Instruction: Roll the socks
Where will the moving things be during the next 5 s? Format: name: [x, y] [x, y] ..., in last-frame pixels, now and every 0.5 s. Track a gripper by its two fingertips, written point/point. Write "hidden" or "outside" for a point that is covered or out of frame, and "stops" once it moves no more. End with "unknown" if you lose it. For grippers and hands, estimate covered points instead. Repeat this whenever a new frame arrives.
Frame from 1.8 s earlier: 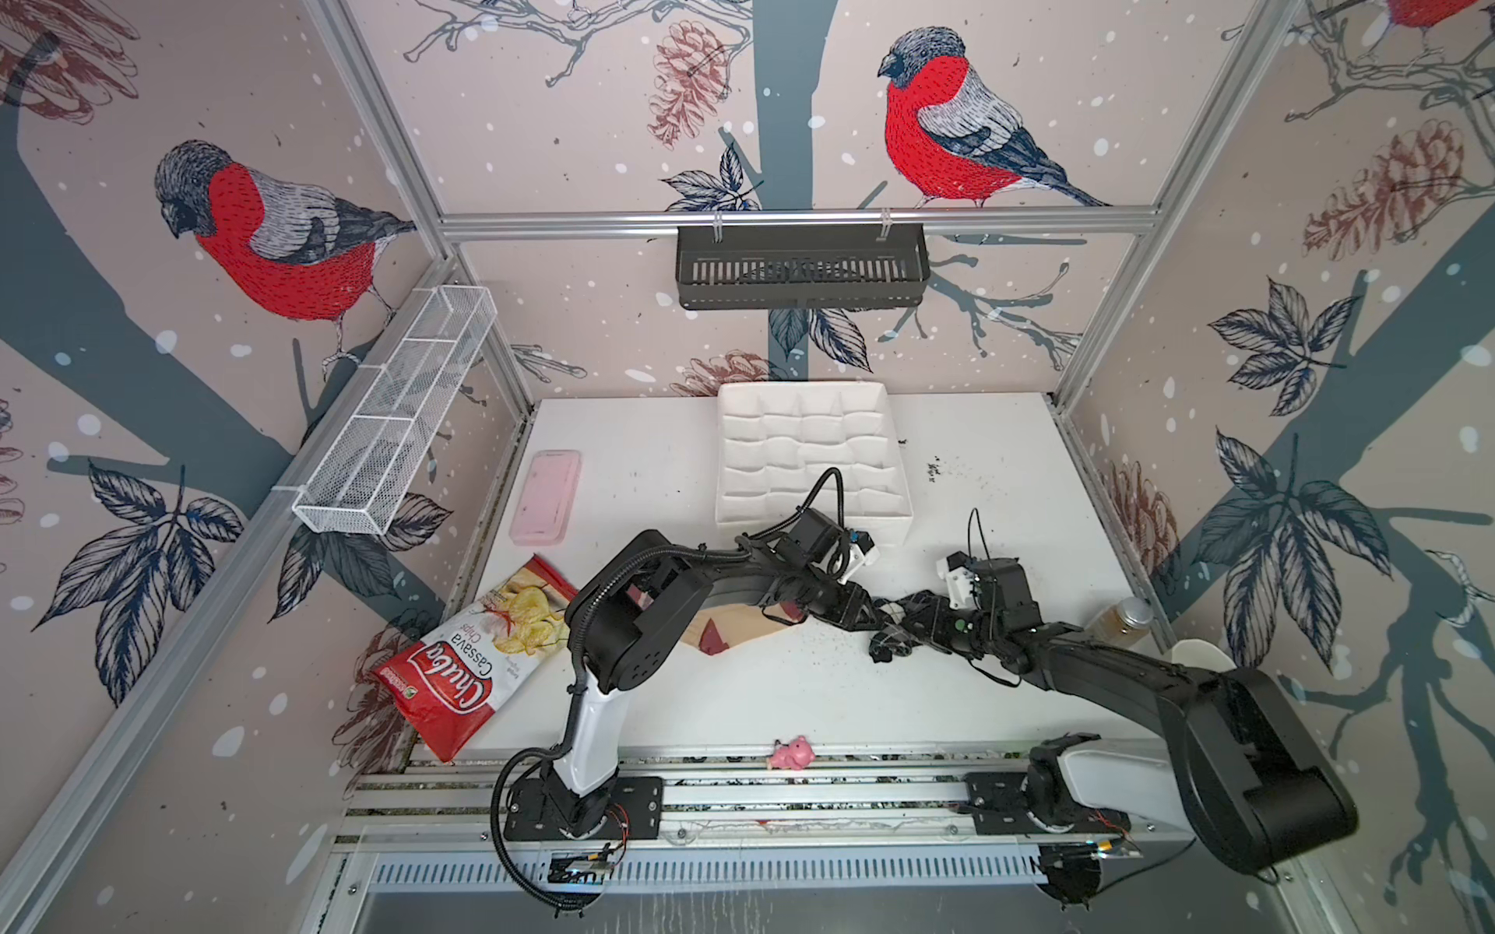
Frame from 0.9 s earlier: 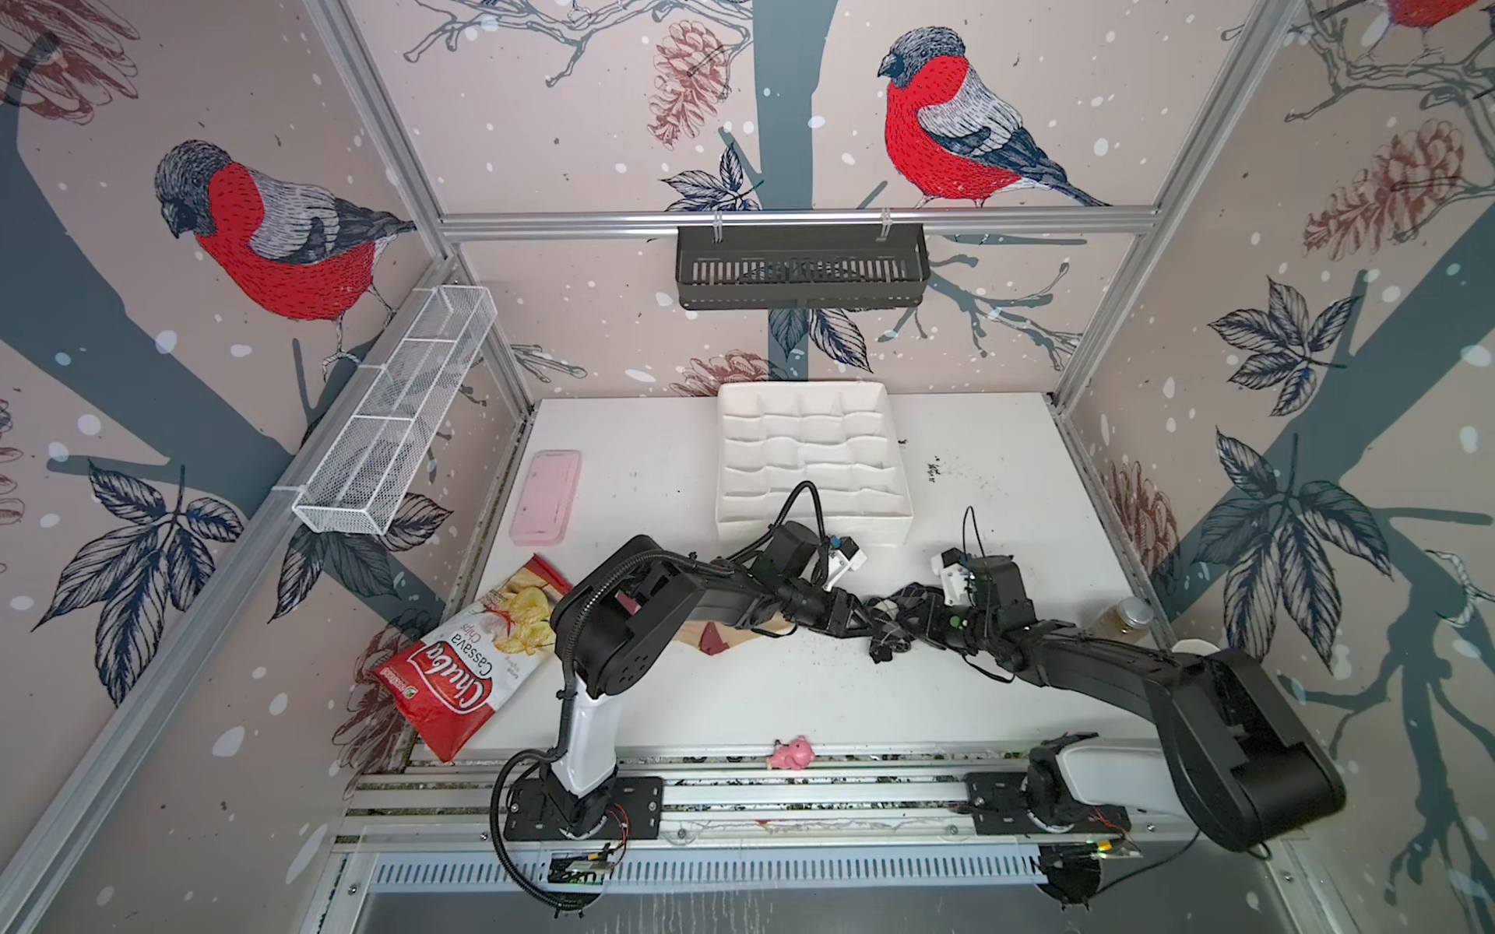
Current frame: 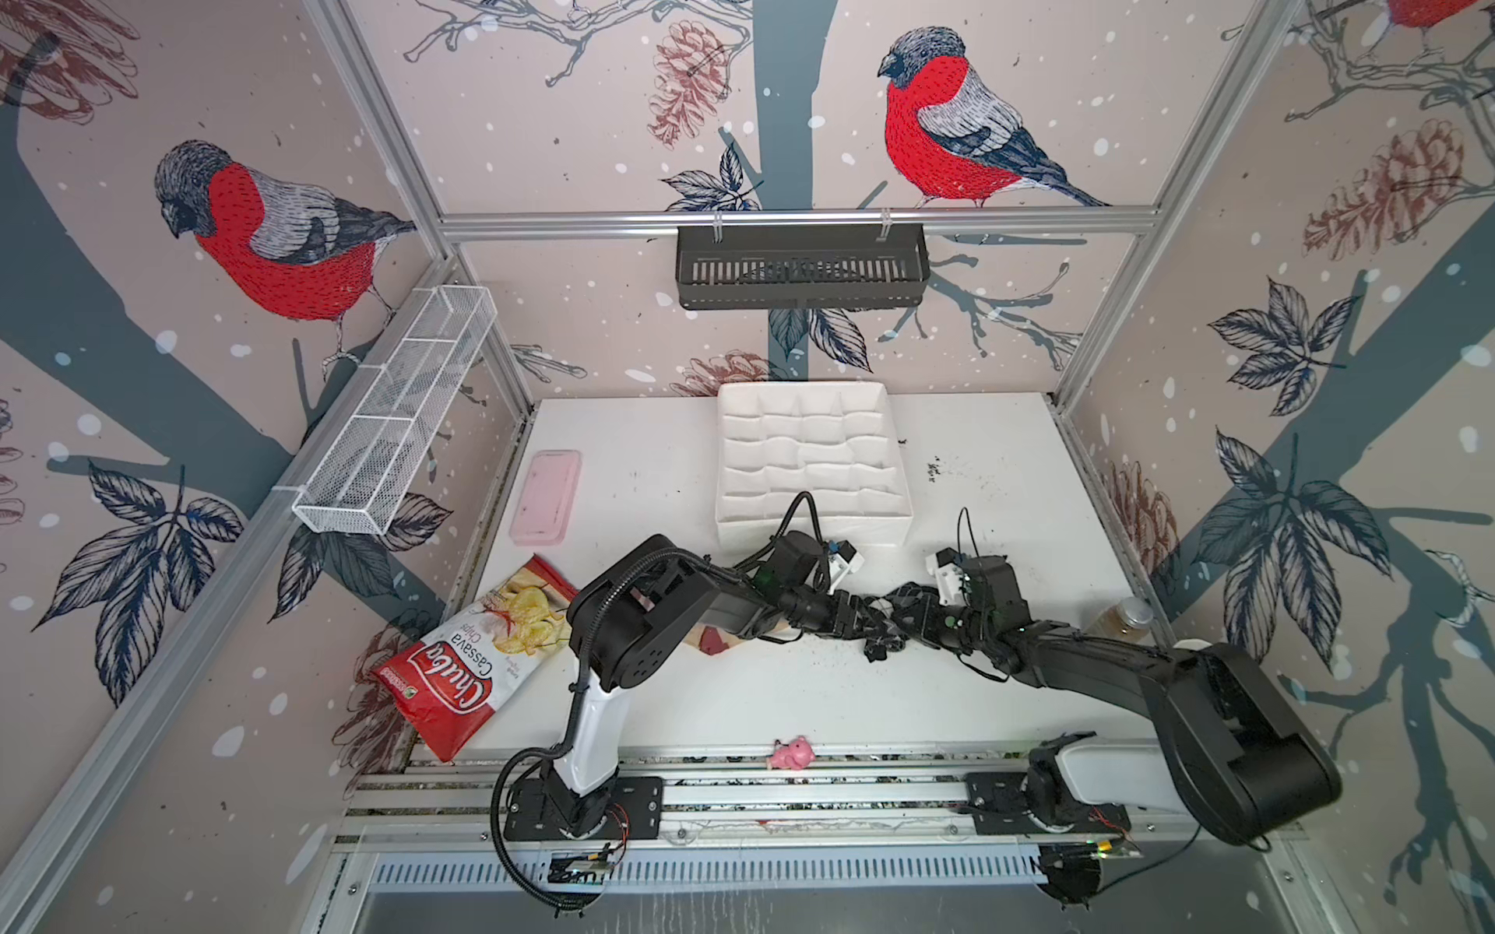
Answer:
robot's left gripper: [869, 630]/[885, 631] [878, 629]/[880, 629] [864, 620]/[867, 621] [837, 612]/[840, 613] [835, 605]/[838, 606] [842, 608]/[845, 611] [844, 603]/[848, 606] [856, 603]/[864, 611] [873, 608]/[889, 622] [892, 619]/[896, 622] [896, 617]/[896, 617]

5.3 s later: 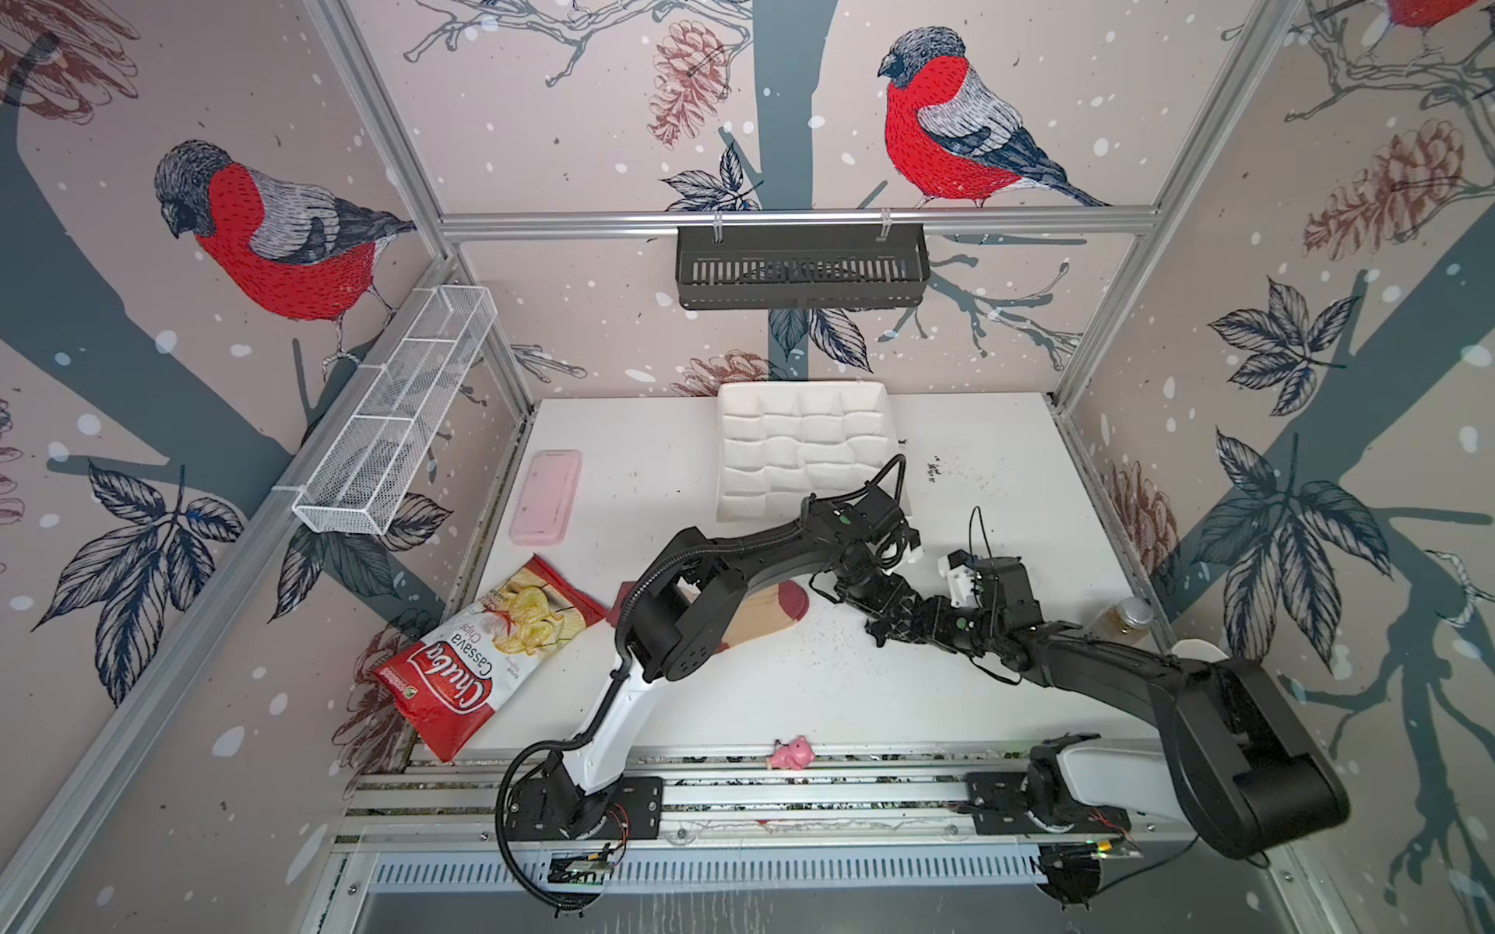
black and grey patterned socks: [897, 619] [901, 619] [904, 619] [906, 619] [910, 617] [911, 616] [911, 616] [911, 616] [912, 611] [909, 581] [822, 484]
robot's left gripper: [897, 622]/[897, 622] [899, 620]/[900, 620] [903, 619]/[903, 619] [906, 621]/[907, 621] [889, 605]/[902, 610] [876, 595]/[895, 600] [882, 610]/[900, 615] [896, 615]/[912, 619] [907, 617]/[908, 618] [906, 581]/[910, 582] [824, 487]/[827, 488]
robot's right gripper: [900, 613]/[907, 617] [918, 592]/[928, 597] [921, 600]/[930, 605] [915, 607]/[915, 607] [920, 616]/[920, 616] [921, 616]/[921, 616] [920, 616]/[920, 616] [918, 616]/[918, 616] [918, 615]/[918, 615] [942, 560]/[946, 562] [934, 550]/[938, 551]

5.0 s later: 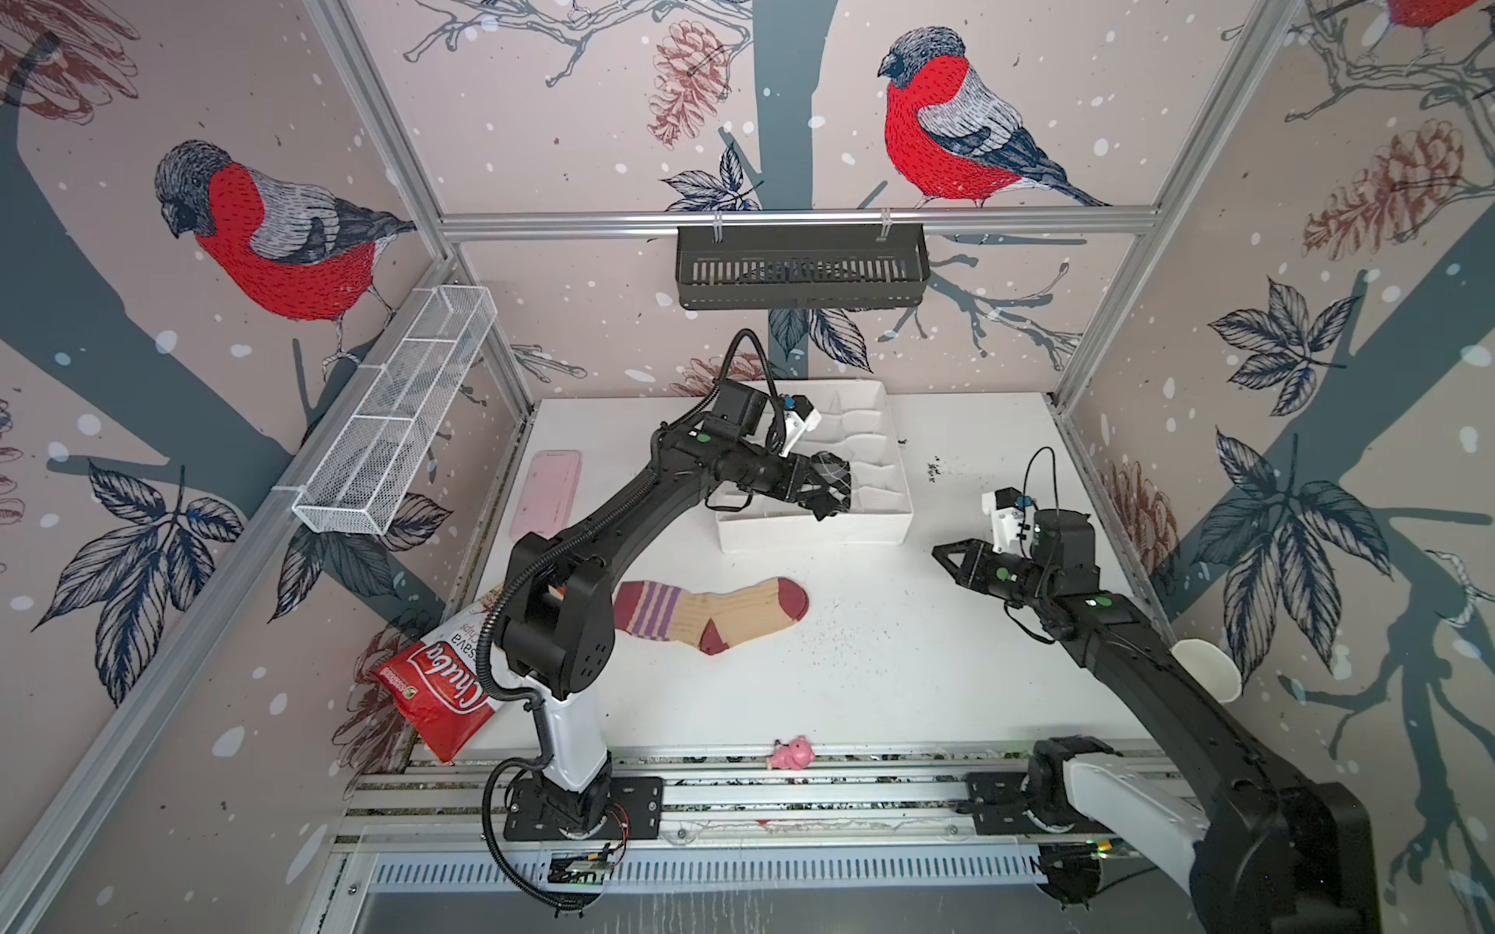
black and grey patterned socks: [822, 483] [785, 481] [755, 476] [752, 467] [742, 474] [734, 481] [729, 490] [724, 493] [728, 489] stops
robot's left gripper: [824, 487]/[827, 488] [777, 480]/[780, 480] [756, 480]/[759, 480] [756, 464]/[758, 464] [734, 478]/[737, 478] [732, 486]/[735, 486] [719, 493]/[723, 495] [716, 498]/[720, 500] [721, 497]/[727, 499] [725, 489]/[741, 493] [732, 479]/[752, 484]

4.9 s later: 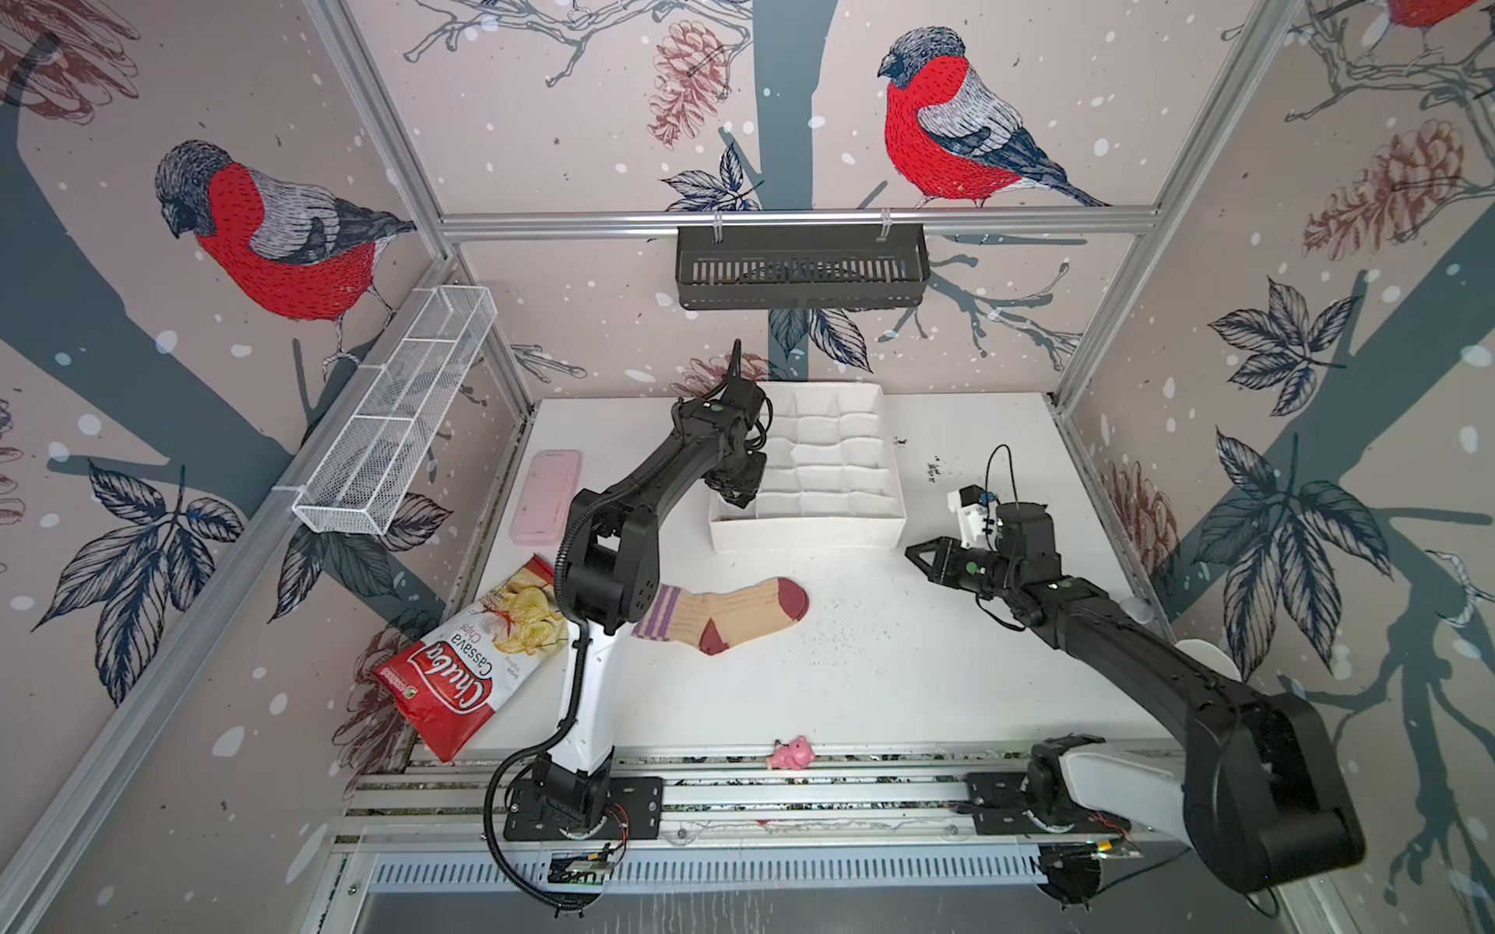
tan and maroon striped socks: [710, 614] [710, 614] [710, 614] [710, 614] [710, 614] [710, 614] [711, 614] [732, 609] [796, 602] [814, 602] [815, 603]
robot's left gripper: [730, 482]/[750, 487] [734, 466]/[756, 471] [736, 474]/[753, 478] [737, 477]/[747, 480] [737, 471]/[751, 474] [721, 445]/[741, 447] [683, 489]/[702, 489] [693, 512]/[712, 512] [707, 572]/[727, 572] [713, 594]/[734, 594] [728, 591]/[734, 591]
robot's right gripper: [907, 550]/[910, 551] [902, 548]/[905, 549] [900, 545]/[903, 546] [900, 546]/[903, 547] [900, 547]/[904, 548] [862, 562]/[868, 563] [772, 594]/[772, 594] [808, 598]/[808, 598] [887, 605]/[887, 605] [874, 587]/[886, 586] [841, 593]/[850, 592]

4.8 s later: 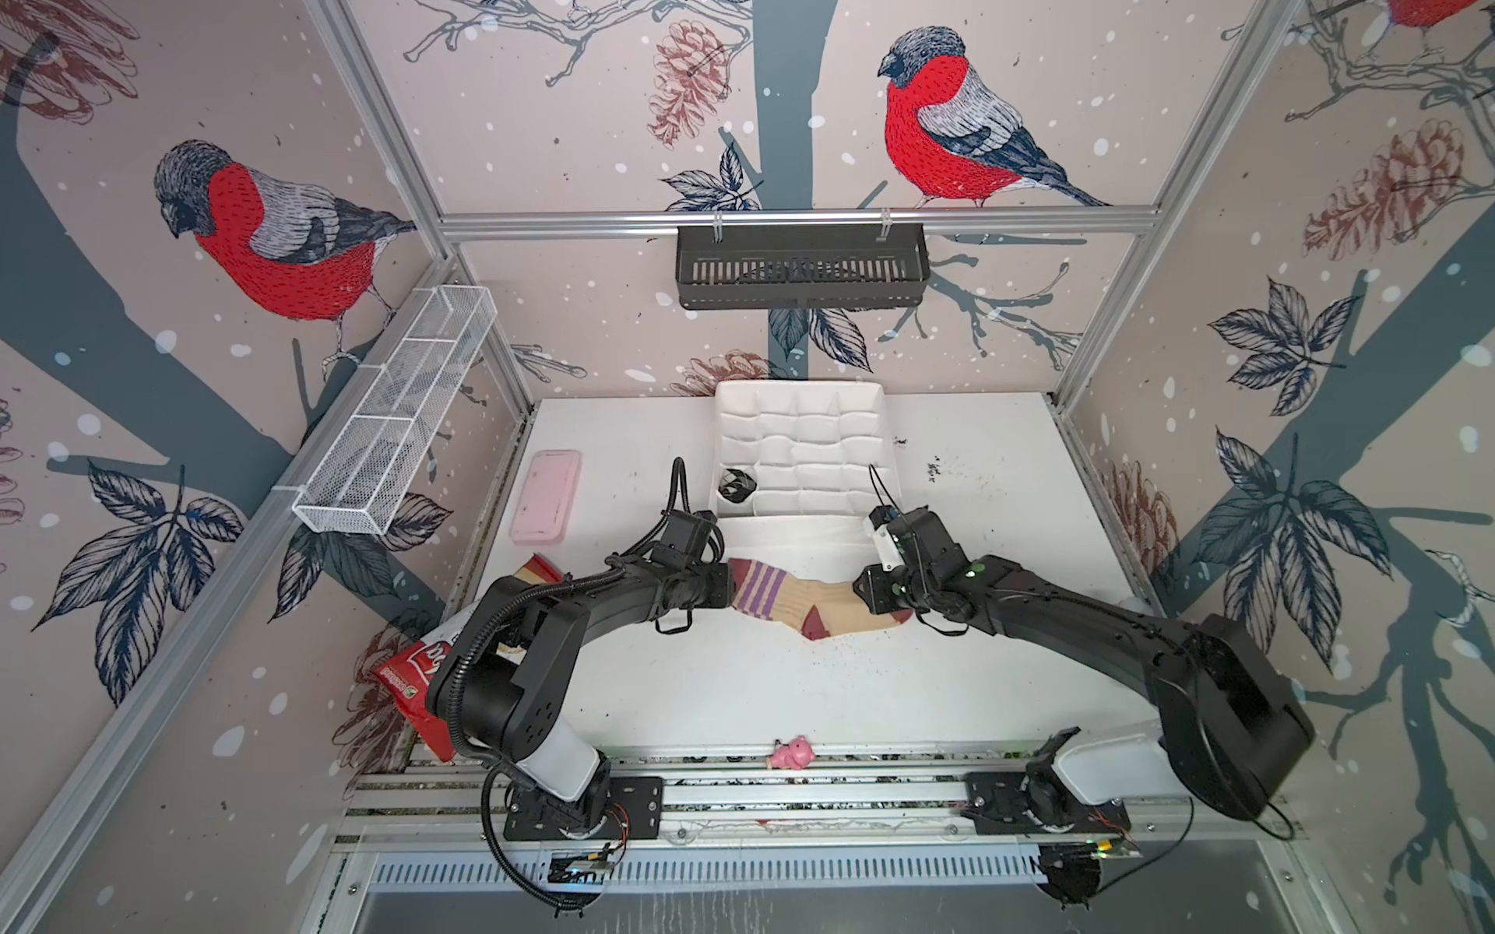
tan and maroon striped socks: [815, 602] [815, 605] [820, 608] [834, 614] [853, 621] stops
robot's left gripper: [720, 589]/[733, 589] [732, 594]/[733, 594] [736, 605]/[737, 605] [765, 601]/[766, 601] [819, 605]/[820, 605] [834, 603]/[835, 604] [858, 619]/[859, 620] [864, 631]/[874, 637] [858, 625]/[874, 634] [862, 615]/[874, 622] [819, 611]/[834, 614]
robot's right gripper: [852, 586]/[863, 584] [827, 598]/[836, 597] [812, 610]/[819, 608] [813, 614]/[820, 613] [839, 613]/[844, 614] [869, 606]/[875, 608] [875, 610]/[879, 611] [878, 609]/[883, 610] [878, 593]/[883, 594] [858, 596]/[863, 596] [855, 614]/[858, 614]

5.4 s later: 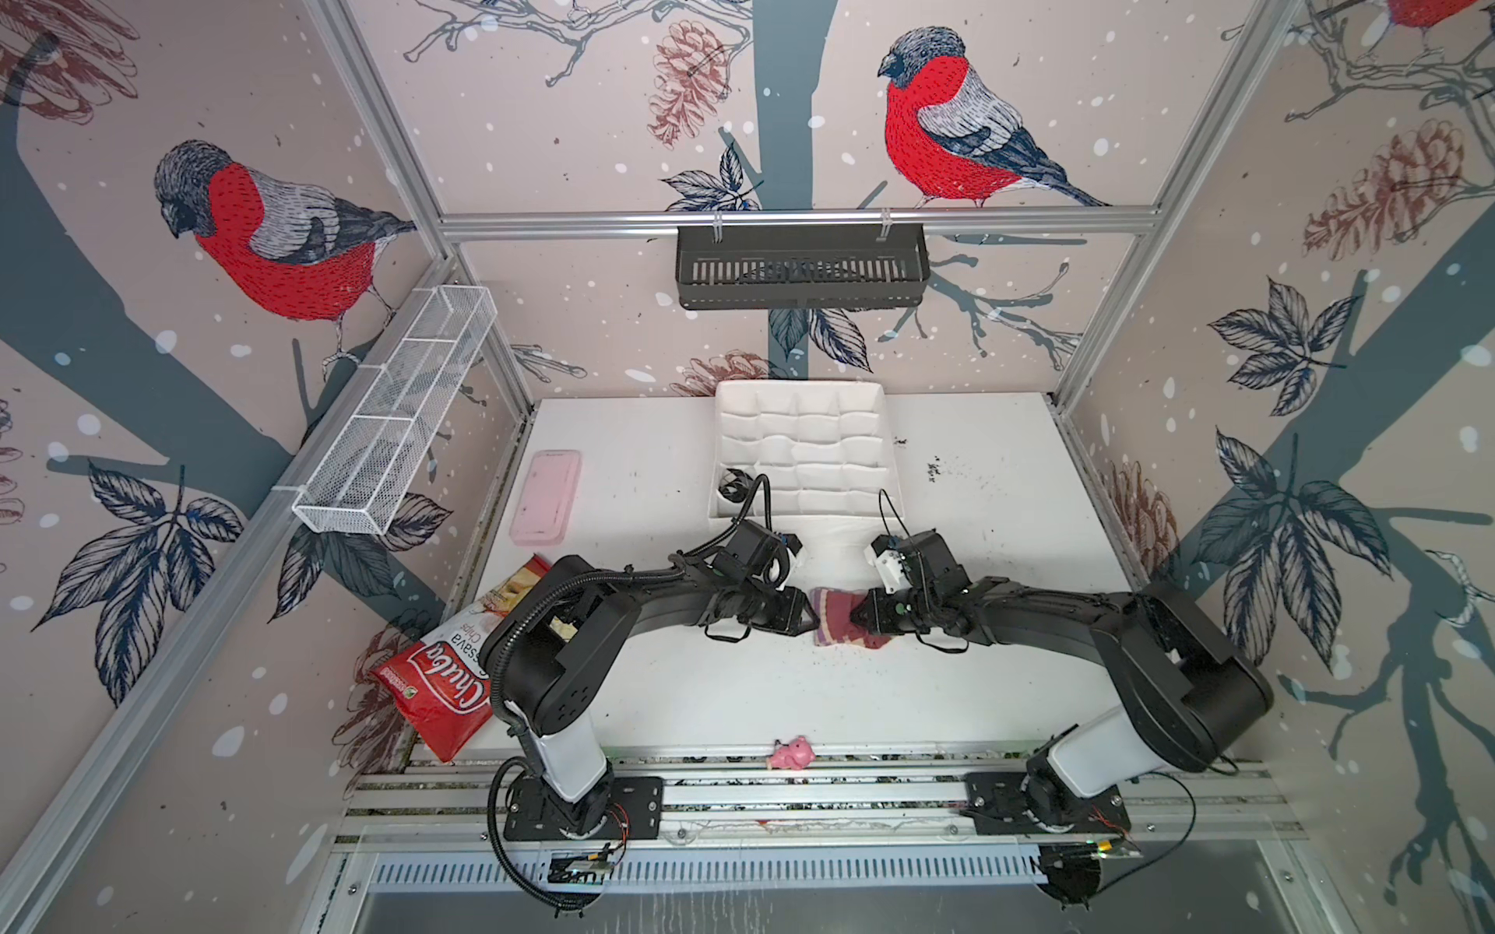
tan and maroon striped socks: [857, 619] [854, 616] [850, 613] [837, 608] [838, 610] [843, 616] [841, 620] [843, 608] [841, 599] stops
robot's left gripper: [802, 622]/[817, 624] [811, 622]/[825, 624] [821, 623]/[822, 624] [792, 611]/[794, 612] [791, 605]/[792, 606] [811, 609]/[813, 611] [834, 624]/[842, 631] [842, 632]/[850, 636] [841, 614]/[849, 617] stops
robot's right gripper: [853, 615]/[856, 615] [850, 612]/[852, 612] [853, 611]/[857, 611] [870, 599]/[874, 599] [853, 608]/[855, 608] [854, 612]/[856, 612] [854, 612]/[856, 612] [860, 611]/[863, 611] [855, 605]/[863, 607] [842, 588]/[853, 590] [838, 584]/[838, 584]

